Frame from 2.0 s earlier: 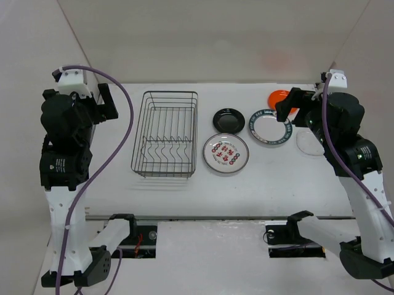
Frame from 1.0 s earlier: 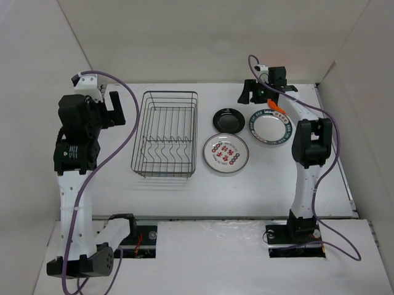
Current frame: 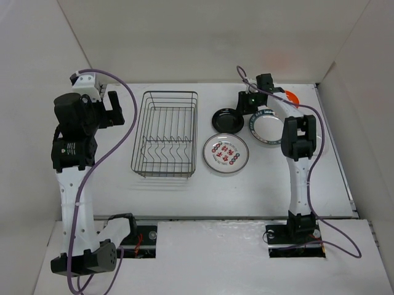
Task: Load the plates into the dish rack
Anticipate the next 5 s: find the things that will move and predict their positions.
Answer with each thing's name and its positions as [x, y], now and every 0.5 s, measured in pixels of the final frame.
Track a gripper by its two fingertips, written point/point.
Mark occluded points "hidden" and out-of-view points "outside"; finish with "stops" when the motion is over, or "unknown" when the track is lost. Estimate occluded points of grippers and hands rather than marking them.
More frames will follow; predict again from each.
black plate: [228, 121] [227, 121] [226, 114] [226, 74] [194, 92] [178, 96] [133, 119] [134, 127] [133, 133] [141, 137] [147, 145]
robot's left gripper: [91, 109]/[120, 108] [91, 109]/[120, 108] [97, 102]/[124, 101] [138, 78]/[159, 83] [170, 88]/[180, 93] [167, 94]/[168, 94] [121, 121]/[124, 121] [123, 127]/[125, 127] [123, 134]/[125, 134] [131, 136]/[133, 136] [128, 137]/[146, 138]
robot's right gripper: [235, 115]/[240, 115] [238, 117]/[238, 117] [240, 109]/[240, 109] [243, 71]/[243, 71] [209, 85]/[209, 85] [192, 90]/[205, 85] [203, 107]/[222, 106] [210, 118]/[229, 117] [214, 115]/[234, 115] [215, 118]/[235, 118] [241, 104]/[260, 108]

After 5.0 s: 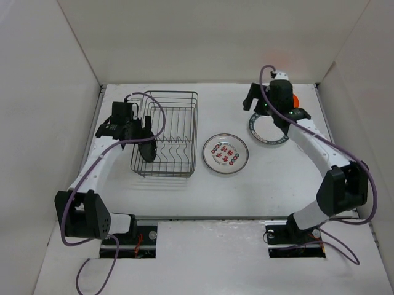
orange plate: [283, 102] [283, 102] [283, 102] [283, 102] [283, 101] [273, 97] [250, 90] [227, 82] [188, 88] [173, 96] [153, 110]
robot's left gripper: [128, 137]/[148, 138] [123, 112]/[148, 115] [126, 116]/[150, 121] [128, 117]/[151, 122] [124, 118]/[147, 121] [121, 117]/[143, 119] [128, 94]/[150, 96] [152, 82]/[170, 89] [163, 88]/[179, 95] [172, 92]/[174, 93] [135, 112]/[136, 112]
robot's right gripper: [245, 102]/[264, 106] [286, 95]/[299, 103] [290, 99]/[301, 109] [291, 104]/[300, 112] [295, 110]/[296, 110] [296, 104]/[296, 105] [295, 80]/[295, 80] [240, 84]/[240, 84] [203, 86]/[203, 86] [193, 91]/[202, 89] [205, 101]/[221, 103]

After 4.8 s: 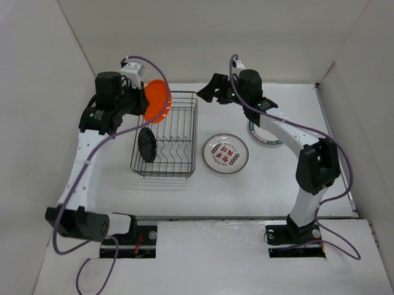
orange plate: [156, 101] [146, 127] [146, 132] [149, 135] [153, 143] stops
clear plate: [312, 142] [312, 142] [312, 142] [312, 142] [312, 142] [312, 142] [312, 142] [312, 142] [311, 141] [308, 137] [291, 122]
robot's left gripper: [147, 102]/[148, 102] [135, 129]/[137, 130] [138, 131]/[140, 132] [142, 133]/[144, 133] [137, 116]/[160, 120] [153, 96]/[175, 102] [160, 95]/[180, 102] [163, 99]/[183, 107] [163, 100]/[183, 107] [159, 99]/[179, 106] [159, 97]/[179, 104]
robot's right gripper: [198, 93]/[212, 94] [208, 108]/[225, 109] [212, 112]/[228, 113] [214, 113]/[231, 115] [247, 113]/[265, 119] [301, 148]/[312, 166] [304, 150]/[308, 167] [306, 148]/[309, 164] [304, 145]/[307, 157] [306, 147]/[306, 147] [311, 136]/[311, 136]

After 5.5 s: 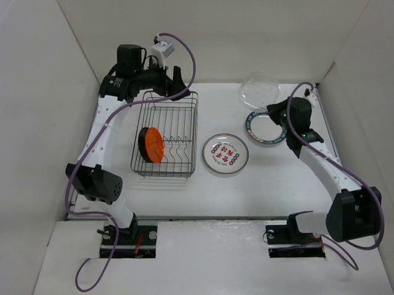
clear plate: [259, 92] [227, 88] [198, 85] [170, 86] [157, 117] [156, 131] [157, 134] [159, 137] [161, 143] [163, 146] [163, 146]
robot's left gripper: [174, 82]/[190, 92] [183, 86]/[196, 94] [191, 90]/[193, 91] [161, 89]/[163, 89] [150, 130]/[152, 130] [147, 131]/[149, 131] [151, 135]/[153, 136] [152, 141]/[154, 141] [154, 146]/[159, 147] [150, 139]/[169, 143] [157, 96]/[182, 101]
robot's right gripper: [269, 105]/[269, 105] [229, 94]/[229, 94] [216, 92]/[216, 92] [212, 92]/[229, 97] [227, 101]/[246, 108] [231, 105]/[249, 113] [238, 102]/[256, 111] [239, 103]/[257, 112] [239, 104]/[256, 112] [240, 105]/[257, 113] [246, 145]/[261, 150]

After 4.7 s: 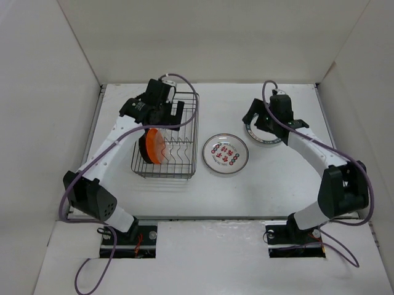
white plate with red characters: [226, 154] [226, 154] [224, 153] [223, 143] [227, 116] [225, 117] [197, 113] [175, 121] [166, 132] [166, 135] [173, 140]
robot's left gripper: [152, 120]/[176, 125] [161, 97]/[185, 103] [160, 96]/[183, 102] [159, 95]/[182, 101] [195, 91]/[210, 103] [209, 104]/[210, 105] [180, 105]/[181, 106] [154, 119]/[156, 120] [153, 127]/[155, 127] [155, 129]/[156, 129] [162, 128]/[167, 129]
robot's right gripper: [243, 119]/[260, 125] [244, 149]/[258, 154] [241, 159]/[242, 159] [252, 140]/[252, 140] [250, 119]/[250, 119] [247, 119]/[247, 119] [241, 115]/[256, 116] [249, 120]/[267, 125] [252, 121]/[271, 126] [252, 124]/[271, 129] [269, 126]/[286, 137]

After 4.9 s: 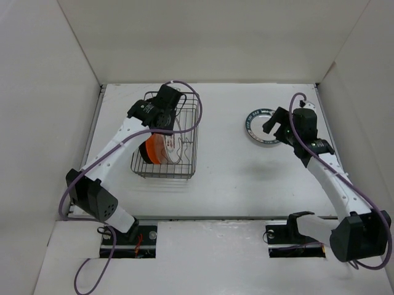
white plate with green rim: [267, 127] [267, 127] [267, 127] [262, 121] [245, 99] [214, 108] [195, 111] [182, 126] [177, 133] [179, 137] [182, 143]
robot's left gripper: [160, 129]/[165, 131] [162, 124]/[172, 126] [149, 106]/[175, 113] [156, 103]/[181, 111] [183, 78]/[205, 90] [202, 88]/[209, 92] [187, 96]/[189, 97] [166, 111]/[167, 111] [169, 118]/[171, 119] [172, 123]/[174, 123] [166, 104]/[190, 110]
robot's right gripper: [265, 125]/[282, 134] [272, 140]/[286, 152] [278, 139]/[282, 143] [277, 133]/[277, 133] [264, 107]/[264, 107] [240, 108]/[240, 108] [238, 102]/[249, 103] [242, 109]/[255, 114] [243, 111]/[257, 116] [246, 111]/[259, 116] [247, 110]/[262, 115]

